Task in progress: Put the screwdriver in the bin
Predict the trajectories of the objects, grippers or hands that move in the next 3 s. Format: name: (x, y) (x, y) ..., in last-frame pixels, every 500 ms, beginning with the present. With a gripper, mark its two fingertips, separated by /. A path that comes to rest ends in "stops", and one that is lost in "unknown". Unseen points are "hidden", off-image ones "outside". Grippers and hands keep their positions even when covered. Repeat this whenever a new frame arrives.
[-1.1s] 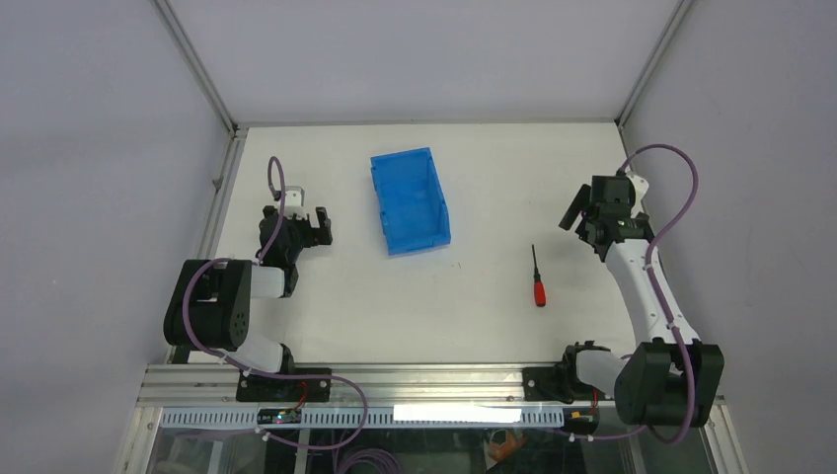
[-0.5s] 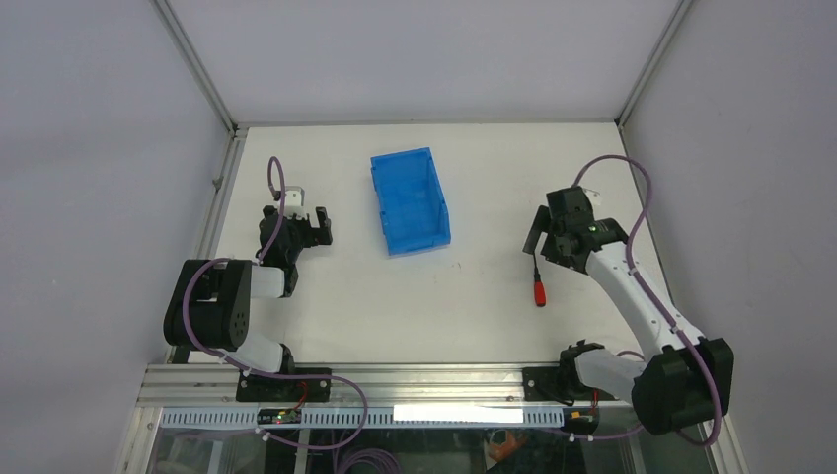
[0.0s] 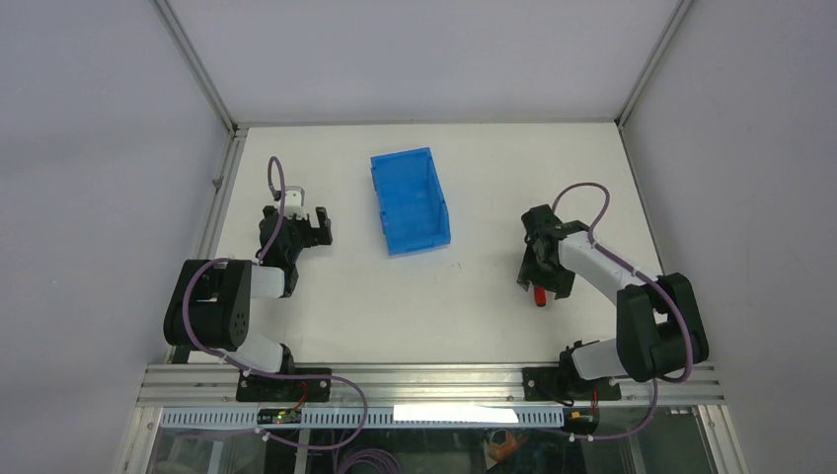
red-handled screwdriver: (538, 276) (541, 274) (532, 205) (462, 178) (412, 189) (414, 208) (419, 213)
robot's right gripper: (529, 288)/(553, 295) (539, 291)/(542, 292) (539, 218)/(544, 220) (455, 192)/(461, 192) (417, 209)/(422, 207) (414, 227)/(426, 224) (394, 197)/(425, 189)

